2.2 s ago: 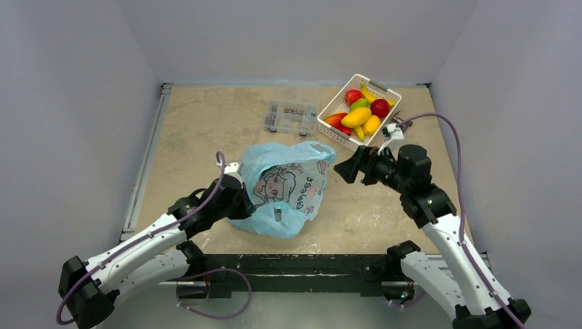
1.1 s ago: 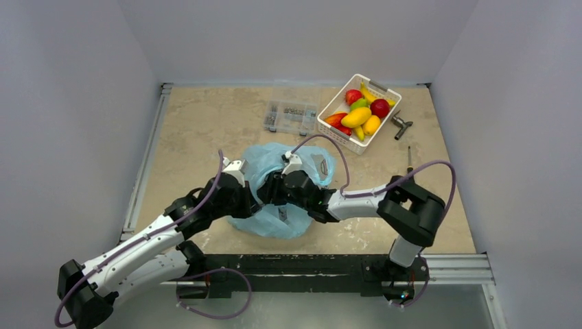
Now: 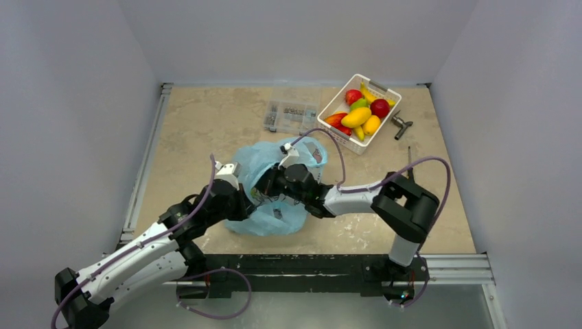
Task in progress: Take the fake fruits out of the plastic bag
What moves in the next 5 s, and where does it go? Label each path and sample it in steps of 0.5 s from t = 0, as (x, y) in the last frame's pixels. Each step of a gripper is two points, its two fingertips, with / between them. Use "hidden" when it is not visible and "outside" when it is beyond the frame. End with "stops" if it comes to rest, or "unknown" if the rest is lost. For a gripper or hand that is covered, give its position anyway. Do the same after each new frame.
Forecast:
green grape bunch: (257, 194) (275, 180) (306, 151) (320, 126) (331, 114) (341, 103) stops
robot's left gripper: (254, 206)/(255, 206) (251, 206)/(252, 206) (254, 207)/(254, 207) (254, 205)/(254, 205) (254, 205)/(255, 205) (255, 206)/(256, 206) (255, 205)/(255, 205) (257, 207)/(258, 207) (266, 209)/(266, 209) (265, 214)/(265, 214) (265, 216)/(266, 216)
robot's right gripper: (252, 181)/(253, 181) (278, 181)/(279, 181) (311, 141)/(313, 141) (350, 92)/(352, 92) (354, 91)/(364, 98) (347, 100)/(366, 106) (325, 170)/(345, 168) (283, 202)/(295, 195) (261, 188)/(273, 185) (251, 175)/(267, 173) (244, 166)/(266, 164)

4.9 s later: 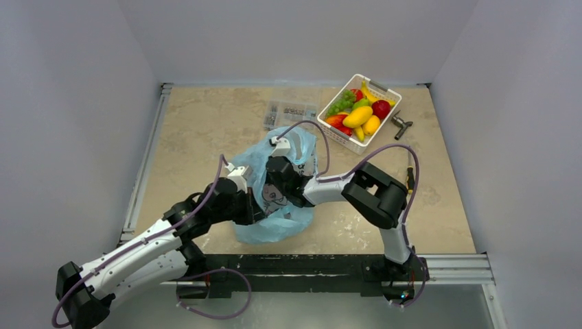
light blue plastic bag: (274, 188) (270, 189) (265, 187) (258, 183) (253, 179) (262, 186) (267, 170) (260, 169) (251, 181) (235, 170) (223, 153)
dark green avocado: hidden hidden hidden hidden (277, 204) (286, 201) (292, 179) (284, 196) (276, 227) (285, 226) (283, 217)
robot's left gripper: (266, 215)/(266, 215) (261, 216)/(262, 216) (253, 215)/(254, 215) (252, 213)/(253, 213) (250, 204)/(251, 204) (246, 206)/(246, 206) (236, 192)/(236, 192) (231, 178)/(232, 178) (228, 184)/(228, 183) (204, 183)/(204, 182) (198, 123)/(199, 122)
robot's right gripper: (246, 167)/(266, 165) (249, 170)/(265, 169) (256, 175)/(271, 170) (268, 211)/(279, 202) (272, 208)/(283, 198) (280, 212)/(289, 202) (285, 194)/(292, 181) (258, 197)/(262, 186) (274, 239)/(273, 227) (291, 241)/(282, 230) (282, 243)/(276, 235)

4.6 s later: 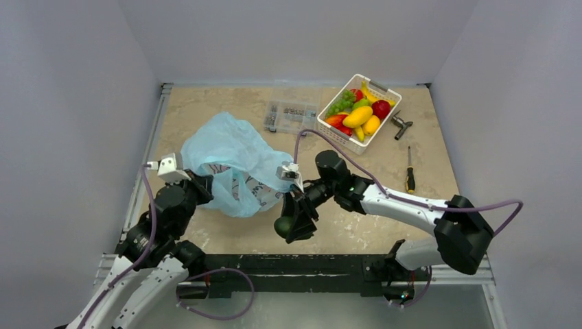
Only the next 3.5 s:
light blue plastic bag: (233, 165) (219, 148) (210, 137) (231, 171) (226, 176) stops
dark green avocado: (284, 226) (283, 213) (288, 193) (333, 125) (368, 109) (368, 101) (368, 93) (367, 89)
robot's left gripper: (210, 175)/(210, 175) (192, 115)/(193, 115) (197, 146)/(198, 146) (196, 181)/(218, 178) (187, 173)/(213, 173) (197, 180)/(220, 182) (202, 179)/(225, 182) (183, 178)/(207, 179)
robot's right gripper: (286, 240)/(278, 229) (283, 244)/(277, 236) (281, 196)/(287, 189) (326, 111)/(342, 113) (364, 102)/(380, 106) (363, 90)/(385, 91) (367, 88)/(395, 91) (376, 119)/(409, 123)

